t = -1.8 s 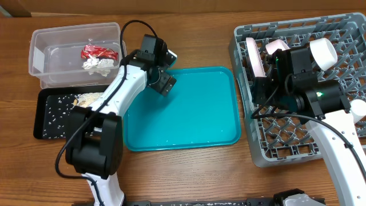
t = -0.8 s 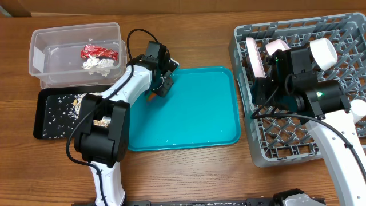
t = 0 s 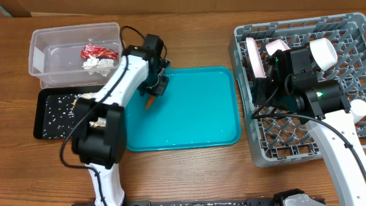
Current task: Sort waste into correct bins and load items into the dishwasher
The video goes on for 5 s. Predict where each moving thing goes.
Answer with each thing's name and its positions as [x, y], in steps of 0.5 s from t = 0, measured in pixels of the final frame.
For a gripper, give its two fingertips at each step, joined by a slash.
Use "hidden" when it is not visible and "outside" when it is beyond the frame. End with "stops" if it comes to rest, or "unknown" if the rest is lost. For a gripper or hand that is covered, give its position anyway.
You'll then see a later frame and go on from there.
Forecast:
orange carrot: [153, 96] [123, 103] [93, 110] [74, 114] [74, 115] [75, 120] [74, 120] [72, 119] hidden [72, 118] [72, 118]
robot's left gripper: [154, 92]/[157, 92] [93, 92]/[96, 91] [68, 107]/[70, 105] [71, 111]/[73, 109] [69, 114]/[72, 111] [70, 119]/[75, 115] [69, 123]/[78, 115] [83, 89]/[107, 80] [106, 134]/[135, 128] [109, 134]/[138, 132] [109, 134]/[138, 133]
robot's right gripper: [252, 91]/[266, 93] [253, 92]/[266, 93] [253, 92]/[266, 93] [253, 92]/[266, 93] [253, 92]/[266, 93] [253, 92]/[266, 93] [253, 92]/[266, 94] [235, 72]/[258, 73] [235, 102]/[263, 104] [249, 111]/[279, 110] [249, 122]/[279, 122]

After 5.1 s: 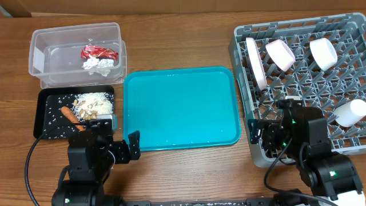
robot's left gripper: [109, 134]/[138, 133] [109, 134]/[138, 133] [109, 134]/[138, 133] [109, 134]/[138, 133] [109, 134]/[138, 133] [109, 134]/[138, 133] [107, 135]/[137, 134] [98, 126]/[130, 127] [103, 118]/[134, 121] stops
robot's right gripper: [249, 122]/[279, 122] [249, 113]/[279, 111] [267, 102]/[300, 98] [266, 115]/[296, 114] stops

